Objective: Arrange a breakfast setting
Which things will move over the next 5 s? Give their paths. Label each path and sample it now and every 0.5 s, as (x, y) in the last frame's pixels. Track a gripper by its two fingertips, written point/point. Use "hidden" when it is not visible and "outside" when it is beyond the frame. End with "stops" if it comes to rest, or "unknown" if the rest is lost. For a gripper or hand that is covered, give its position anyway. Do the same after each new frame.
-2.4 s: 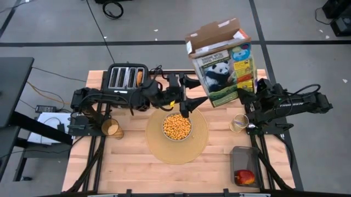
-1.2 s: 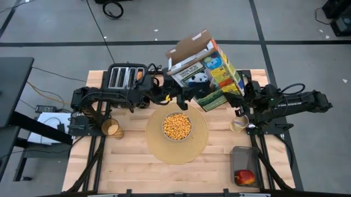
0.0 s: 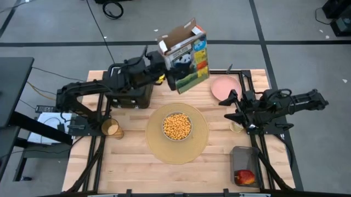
panda cereal box: (184, 57) (186, 66) (184, 72) (179, 71) (177, 71) (174, 83) (173, 86) (175, 78) stops
robot's left gripper: (182, 59)/(186, 64) (181, 67)/(186, 71) (180, 73)/(185, 77) (174, 72)/(180, 75) (169, 69)/(179, 74) (165, 72)/(175, 78) (161, 77)/(171, 83) (166, 67)/(171, 70) (168, 66)/(175, 71) (168, 72)/(177, 79) (165, 81)/(174, 88)
robot's right gripper: (223, 115)/(218, 104) (219, 117)/(215, 106) (217, 120)/(213, 108) (217, 120)/(213, 109) (216, 123)/(215, 112) (220, 123)/(218, 113) (215, 124)/(212, 115) (217, 115)/(216, 105) (216, 112)/(213, 101) stops

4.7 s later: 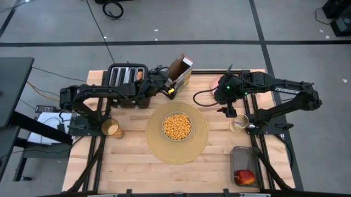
robot's left gripper: (168, 75)/(176, 82) (166, 84)/(174, 92) (156, 89)/(164, 97) (150, 99)/(159, 107) (148, 104)/(157, 111) stops
robot's right gripper: (217, 112)/(214, 100) (218, 113)/(215, 101) (214, 112)/(210, 103) (218, 111)/(215, 105) (217, 108)/(214, 104) (216, 107)/(214, 104) (216, 107)/(214, 105) (216, 107)/(214, 105) (211, 106)/(210, 104) (216, 106)/(214, 104) (216, 106)/(214, 104)

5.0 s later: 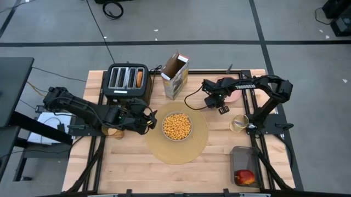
robot's left gripper: (148, 104)/(157, 111) (148, 104)/(157, 111) (148, 104)/(157, 110) (148, 104)/(157, 111) (148, 104)/(157, 111) (148, 104)/(157, 111) (148, 111)/(156, 119) (152, 110)/(158, 121) (152, 110)/(158, 122) (150, 108)/(157, 119) (152, 110)/(159, 122)
robot's right gripper: (216, 106)/(214, 104) (215, 107)/(214, 105) (215, 106)/(214, 104) (215, 107)/(214, 105) (215, 107)/(214, 106) (213, 106)/(212, 104) (198, 119)/(197, 118) (179, 129)/(178, 126) (188, 133)/(187, 127) (193, 139)/(194, 134) (191, 140)/(192, 135)

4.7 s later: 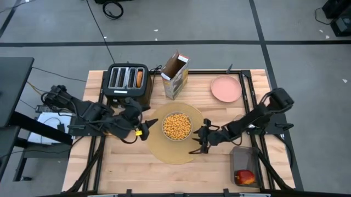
robot's left gripper: (151, 108)/(158, 119) (152, 112)/(159, 123) (152, 113)/(159, 125) (152, 113)/(159, 124) (152, 113)/(159, 124) (152, 112)/(159, 124) (152, 112)/(159, 123) (152, 112)/(159, 123) (150, 119)/(156, 131) (149, 120)/(155, 131) (152, 119)/(159, 130)
robot's right gripper: (192, 138)/(193, 133) (191, 140)/(192, 135) (191, 139)/(192, 136) (191, 139)/(192, 137) (191, 141)/(191, 139) (193, 141)/(193, 139) (191, 140)/(191, 136) (191, 141)/(191, 138) (191, 140)/(191, 139) (191, 143)/(191, 141) (178, 129)/(178, 129)

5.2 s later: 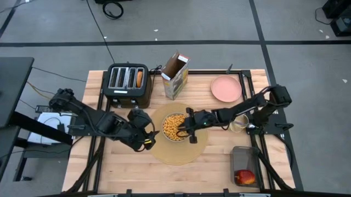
robot's left gripper: (152, 121)/(159, 132) (155, 124)/(162, 135) (165, 119)/(173, 129) (173, 117)/(180, 126) (170, 118)/(176, 127) (163, 128)/(168, 139) (156, 145)/(160, 154) (154, 138)/(158, 145) (163, 102)/(168, 110) (170, 102)/(172, 110) (166, 121)/(167, 130)
robot's right gripper: (177, 130)/(177, 128) (179, 134)/(178, 126) (177, 134)/(175, 126) (177, 137)/(176, 129) (177, 138)/(176, 130) (189, 137)/(187, 129) (204, 141)/(202, 133) (224, 139)/(222, 131) (223, 107)/(226, 101) (215, 101)/(219, 96) (215, 100)/(218, 98)

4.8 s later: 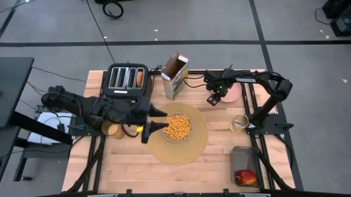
pink plate: (226, 89) hidden hidden hidden hidden (191, 124) (184, 125) (172, 135) (157, 158) (155, 151) (154, 148)
robot's left gripper: (168, 116)/(169, 125) (164, 121)/(165, 131) (164, 117)/(166, 127) (168, 106)/(170, 117) (184, 114)/(183, 128) (190, 120)/(188, 133) (186, 126)/(185, 127) (160, 143)/(159, 145) (155, 165)/(154, 166) (155, 161)/(155, 163) (156, 155)/(156, 156)
robot's right gripper: (216, 101)/(219, 98) (216, 99)/(218, 97) (220, 97)/(221, 97) (223, 110)/(223, 110) (214, 131)/(214, 131) (202, 135)/(202, 134) (200, 132)/(198, 128) (213, 117)/(210, 109) (209, 106)/(208, 98) (207, 109)/(206, 101) (208, 110)/(207, 102)

